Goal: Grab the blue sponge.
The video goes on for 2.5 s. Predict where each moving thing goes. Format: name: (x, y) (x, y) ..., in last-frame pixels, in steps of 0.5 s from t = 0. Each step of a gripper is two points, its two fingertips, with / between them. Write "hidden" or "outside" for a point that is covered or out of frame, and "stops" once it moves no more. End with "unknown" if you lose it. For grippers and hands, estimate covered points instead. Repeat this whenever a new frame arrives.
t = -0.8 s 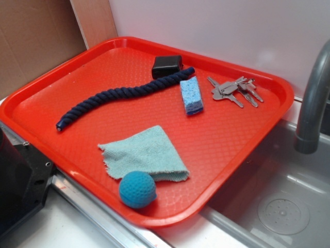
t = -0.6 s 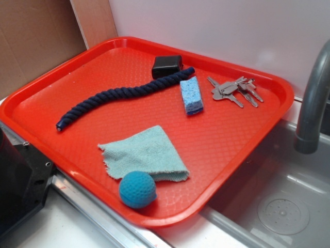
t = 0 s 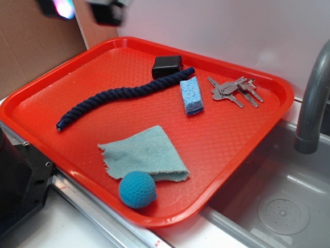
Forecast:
blue sponge: (191, 96) (191, 96) (192, 96) (185, 93) (152, 80) (72, 17)
blue dimpled ball: (137, 190) (138, 190) (139, 190) (140, 191) (142, 193) (146, 195)
robot's right gripper: (69, 12)/(108, 16) (158, 43)/(200, 40) (177, 81)/(219, 80) (181, 97)/(219, 97) (159, 74)/(182, 77) (81, 1)/outside

